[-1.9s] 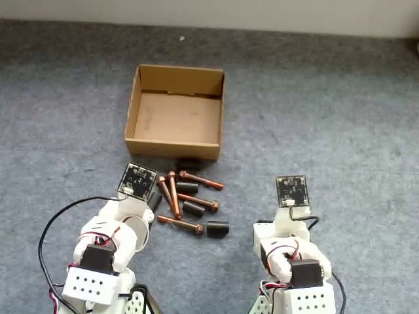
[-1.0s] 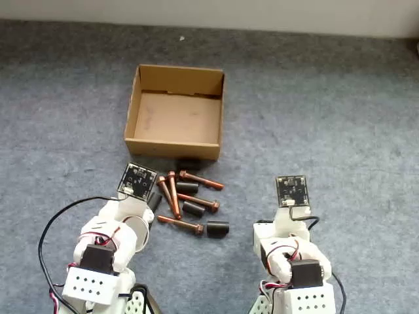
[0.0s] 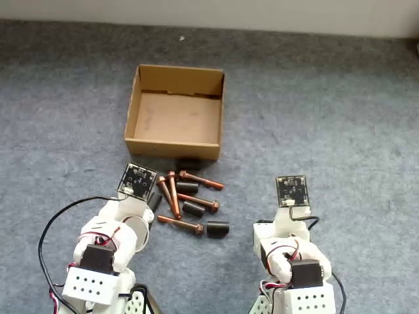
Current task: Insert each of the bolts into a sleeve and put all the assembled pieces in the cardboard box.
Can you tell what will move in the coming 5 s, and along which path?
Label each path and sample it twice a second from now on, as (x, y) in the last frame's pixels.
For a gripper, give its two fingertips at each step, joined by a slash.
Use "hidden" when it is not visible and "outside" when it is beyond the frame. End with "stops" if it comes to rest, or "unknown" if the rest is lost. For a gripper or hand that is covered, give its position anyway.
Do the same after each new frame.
black sleeve: (218, 228) (218, 228) (218, 228) (218, 228) (218, 228) (218, 228) hidden hidden hidden (247, 176) (282, 156)
left gripper: (133, 201)/(139, 203) (140, 206)/(146, 208) (142, 206)/(149, 209) (127, 197)/(134, 199) (108, 191)/(116, 193) (105, 194)/(113, 197) (80, 195)/(89, 196) (65, 195)/(74, 195) (64, 192)/(73, 192) (75, 188)/(89, 192) (115, 190)/(145, 203)
right gripper: (278, 219)/(285, 218) (278, 219)/(285, 218) (285, 211)/(292, 211) (288, 196)/(296, 195) (257, 201)/(266, 195) (218, 222)/(231, 208) (214, 231)/(228, 215) (212, 235)/(225, 220) (220, 216)/(230, 205) (242, 180)/(255, 174) (275, 159)/(290, 158)

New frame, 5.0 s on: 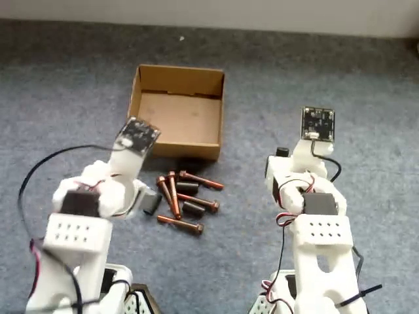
black sleeve: (282, 156) (283, 156) (288, 156) (291, 156) (290, 156) (290, 158) (265, 166) (226, 183) (201, 198) stops
copper bolt: (181, 224) (181, 224) hidden hidden hidden hidden hidden (158, 145) (169, 145) (182, 162) (189, 174)
left gripper: (115, 190)/(145, 203) (155, 199)/(179, 226) (182, 206)/(191, 241) (193, 210)/(195, 236) (191, 211)/(193, 219) (173, 188)/(180, 194) (153, 154)/(166, 159) (139, 124)/(158, 127) (149, 124)/(169, 128) (167, 139)/(186, 146) (176, 154)/(192, 164)
right gripper: (275, 159)/(290, 158) (276, 159)/(291, 158) (281, 159)/(295, 159) (283, 158)/(298, 159) (283, 159)/(298, 159) (282, 160)/(297, 160) (257, 167)/(274, 165) (216, 186)/(234, 178) (191, 201)/(208, 190) (190, 201)/(206, 189) (191, 199)/(207, 186)

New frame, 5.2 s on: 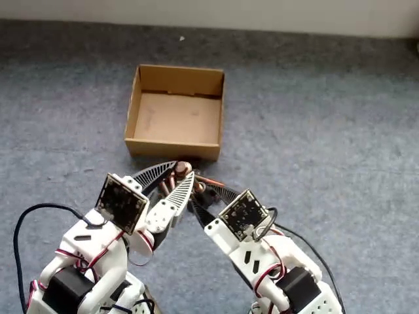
black sleeve: (204, 194) (206, 197) (221, 173) (195, 118) (200, 118) hidden hidden hidden (212, 126) stops
copper bolt: (191, 178) (206, 196) (221, 173) (195, 117) (200, 118) hidden hidden hidden (212, 127) stops
left gripper: (177, 162)/(194, 171) (177, 165)/(213, 192) (88, 174)/(134, 177) (75, 193)/(121, 196) (76, 193)/(121, 196) stops
right gripper: (192, 198)/(208, 184) (196, 198)/(211, 185) (210, 175)/(227, 164) (187, 120)/(202, 113) (191, 116)/(209, 108) (194, 145)/(214, 132) (190, 173)/(209, 156) (188, 194)/(207, 177) (187, 216)/(204, 198) (191, 216)/(206, 197) (196, 215)/(208, 196)

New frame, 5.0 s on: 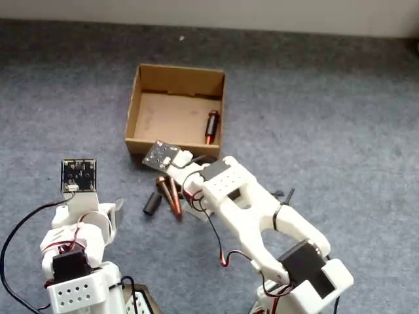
left gripper: (77, 194)/(122, 199) (77, 194)/(122, 199) (77, 194)/(122, 199) (77, 192)/(122, 196) (87, 182)/(133, 186) (132, 185)/(178, 192) (150, 189)/(181, 196) (152, 182)/(169, 186) (156, 183)/(172, 186) stops
right gripper: (196, 215)/(208, 196) (199, 214)/(207, 197) (200, 213)/(205, 198) (205, 206)/(211, 194) (231, 186)/(243, 178) (248, 181)/(262, 176) stops

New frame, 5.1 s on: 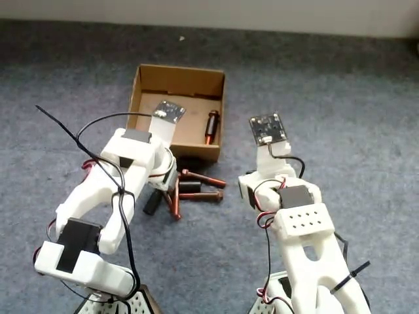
black sleeve: (252, 177) (252, 177) (252, 177) (246, 184) (230, 192) (210, 199) (195, 201) (194, 200) (195, 196) (197, 192) (198, 190)
copper bolt: (168, 196) (164, 203) (153, 198) (153, 169) (154, 149) (167, 152) (186, 170) (189, 173) (188, 172) (184, 168) (183, 164)
black sleeve: (153, 203) (148, 205) (118, 203) hidden hidden hidden hidden hidden hidden hidden hidden
left gripper: (156, 181)/(172, 188) (153, 188)/(170, 192) (153, 181)/(165, 184) (150, 151)/(162, 154) (149, 136)/(164, 138) (160, 142)/(175, 144) (175, 158)/(192, 163) (180, 160)/(196, 166) (174, 159)/(194, 166) (160, 156)/(187, 164) (165, 163)/(196, 178)
right gripper: (247, 179)/(261, 174) (247, 179)/(261, 174) (247, 179)/(261, 174) (241, 184)/(258, 179) (219, 193)/(238, 186) (200, 201)/(216, 190) (185, 206)/(200, 190) (185, 203)/(200, 186) (186, 198)/(200, 181) (187, 192)/(200, 178) (189, 190)/(200, 176)

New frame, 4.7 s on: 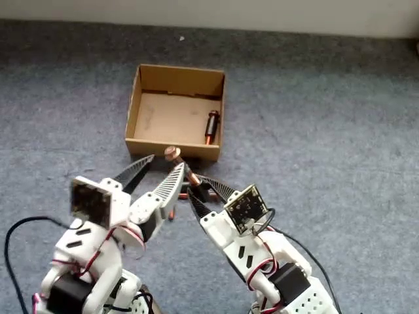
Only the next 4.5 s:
black sleeve: (198, 190) (198, 190) (217, 171) (234, 156) (231, 152) (204, 134) (189, 112) (196, 115) (199, 118) (200, 118)
copper bolt: (183, 166) (183, 163) (206, 137) (229, 132) (231, 150) (204, 134) (189, 111) (196, 115) (199, 117) (200, 117)
left gripper: (155, 155)/(184, 163) (172, 169)/(204, 187) (139, 165)/(175, 177) (104, 166)/(145, 171) (84, 174)/(128, 176) (79, 179)/(123, 179) (75, 180)/(120, 177) stops
right gripper: (188, 189)/(200, 176) (189, 190)/(200, 176) (207, 170)/(223, 157) (222, 152)/(243, 142) (219, 147)/(240, 137) (194, 132)/(211, 123) (182, 113)/(199, 104) (191, 119)/(211, 110) (188, 170)/(203, 154) (183, 198)/(192, 180)

